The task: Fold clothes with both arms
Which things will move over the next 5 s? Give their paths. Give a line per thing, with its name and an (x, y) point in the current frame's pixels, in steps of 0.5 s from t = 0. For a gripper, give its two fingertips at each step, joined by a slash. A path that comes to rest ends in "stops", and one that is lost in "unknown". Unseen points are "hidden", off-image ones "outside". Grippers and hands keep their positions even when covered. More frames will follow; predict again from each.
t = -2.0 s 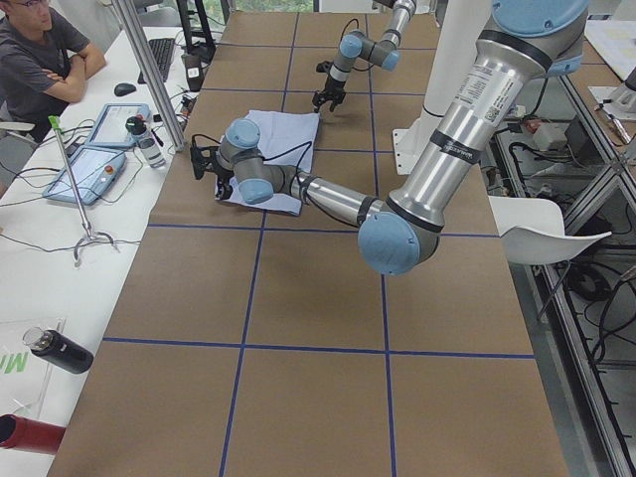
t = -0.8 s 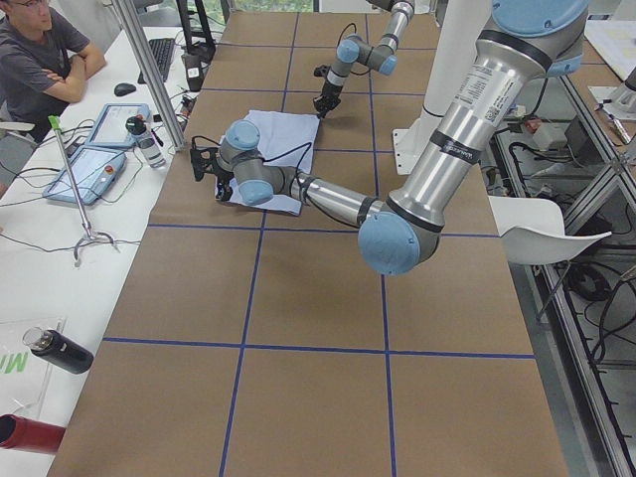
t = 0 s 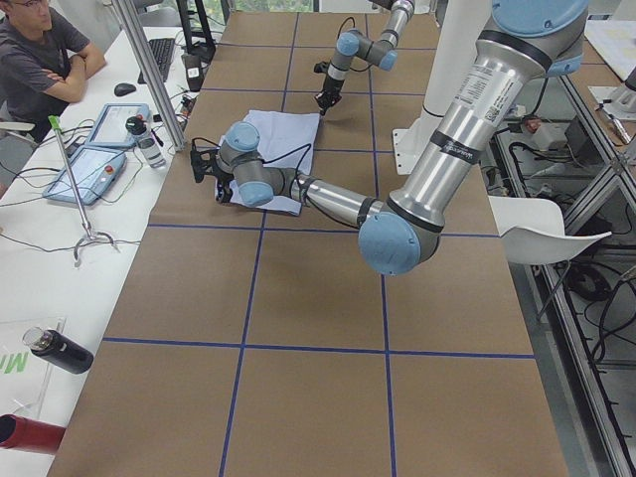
light blue shirt: (272, 161) (272, 161) (272, 161) (272, 161) (272, 161) (285, 154) (301, 145) (317, 141) (326, 140) stops
robot's left gripper: (219, 199)/(214, 173) (219, 199)/(213, 174) (218, 199)/(213, 174) (219, 199)/(213, 174) (219, 200)/(213, 174) (219, 199)/(213, 174) (219, 198)/(213, 173) (232, 187)/(225, 162) (290, 181)/(282, 157) (326, 191)/(316, 170) (327, 196)/(317, 176)
robot's right gripper: (323, 114)/(323, 114) (318, 113)/(321, 113) (312, 112)/(326, 113) (311, 115)/(325, 116) (312, 118)/(321, 118) (317, 117)/(317, 117) (347, 111)/(348, 111) (388, 110)/(389, 109) (388, 102)/(400, 96) (344, 96)/(361, 93) (338, 97)/(355, 94)

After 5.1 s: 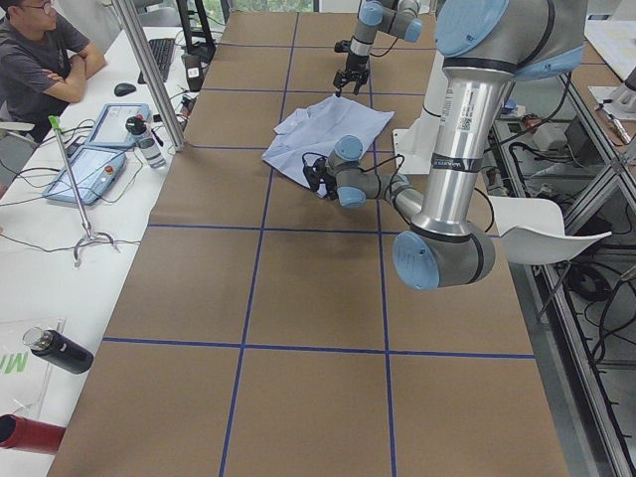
light blue shirt: (326, 140) (326, 140) (319, 143) (308, 147) (297, 151) stops
robot's left gripper: (326, 196)/(317, 176) (324, 192)/(318, 180) (311, 187)/(311, 186) (261, 178)/(261, 178) (232, 172)/(231, 167) (240, 165)/(236, 142) (246, 163)/(241, 139) stops
robot's right gripper: (338, 97)/(355, 94) (338, 97)/(355, 94) (338, 97)/(355, 95) (338, 97)/(354, 94) (337, 100)/(354, 97) (338, 120)/(353, 116) (341, 126)/(355, 122) (345, 128)/(356, 125) (350, 125)/(351, 125) (348, 126)/(354, 124) (348, 127)/(361, 122)

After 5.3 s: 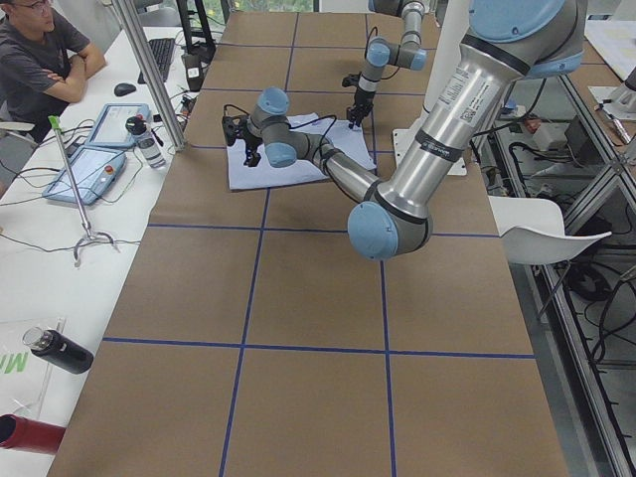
robot's left gripper: (246, 164)/(241, 140) (246, 164)/(240, 140) (246, 164)/(240, 140) (246, 165)/(240, 141) (246, 168)/(240, 145) (248, 175)/(242, 152) stops

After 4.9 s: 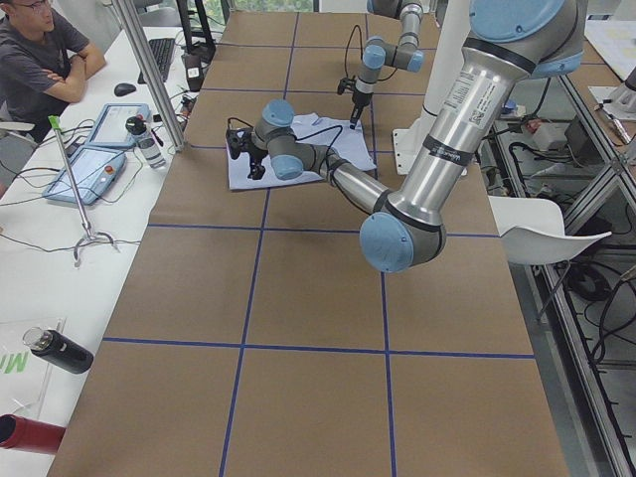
light blue shirt: (297, 151) (297, 151) (300, 149) (304, 147) (307, 146) stops
robot's right gripper: (352, 129)/(354, 125) (353, 126)/(353, 126) (354, 121)/(354, 121) (356, 115)/(356, 115) (357, 112)/(357, 112) (358, 111)/(358, 111) (356, 112)/(362, 103) (352, 115)/(363, 108) stops

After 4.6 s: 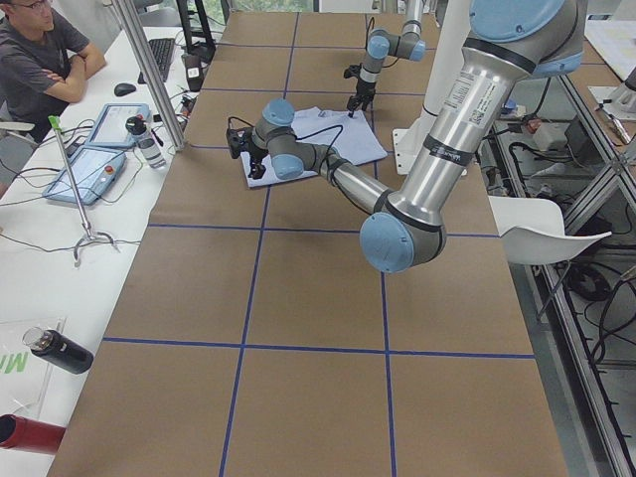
robot's left gripper: (250, 176)/(245, 153) (250, 176)/(245, 152) (250, 175)/(244, 151) (258, 172)/(251, 148) (320, 167)/(311, 144) (369, 173)/(358, 153) (389, 177)/(380, 160) (395, 176)/(388, 162) (395, 176)/(388, 163) (393, 175)/(388, 166) (388, 166)/(388, 165)
robot's right gripper: (351, 116)/(363, 110) (353, 117)/(361, 113) (358, 114)/(358, 114) (366, 114)/(366, 114) (380, 120)/(380, 120) stops

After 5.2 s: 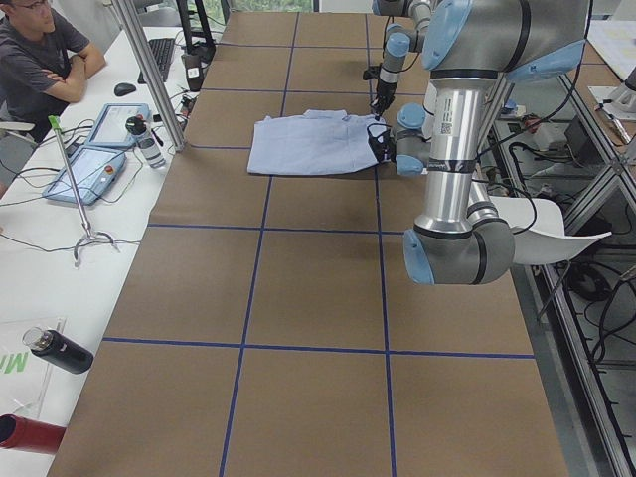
light blue shirt: (316, 144) (306, 143) (296, 143) (287, 141) (279, 140) (274, 139) stops
robot's left gripper: (388, 156)/(388, 156) (368, 138)/(368, 137) (321, 133)/(321, 132) (277, 140)/(277, 140) (256, 146)/(255, 145) (249, 150)/(249, 150) (243, 158)/(241, 152) (234, 163)/(229, 146) (232, 188)/(233, 169) (220, 242)/(231, 223) (221, 301)/(238, 281)
robot's right gripper: (377, 119)/(378, 119) (356, 107)/(356, 107) (325, 100)/(326, 100) (300, 104)/(301, 104) (284, 108)/(285, 108) (279, 113)/(279, 113) (265, 113)/(272, 109) (254, 102)/(269, 94) (262, 88)/(273, 78) (275, 60)/(282, 50) (292, 36)/(295, 27)

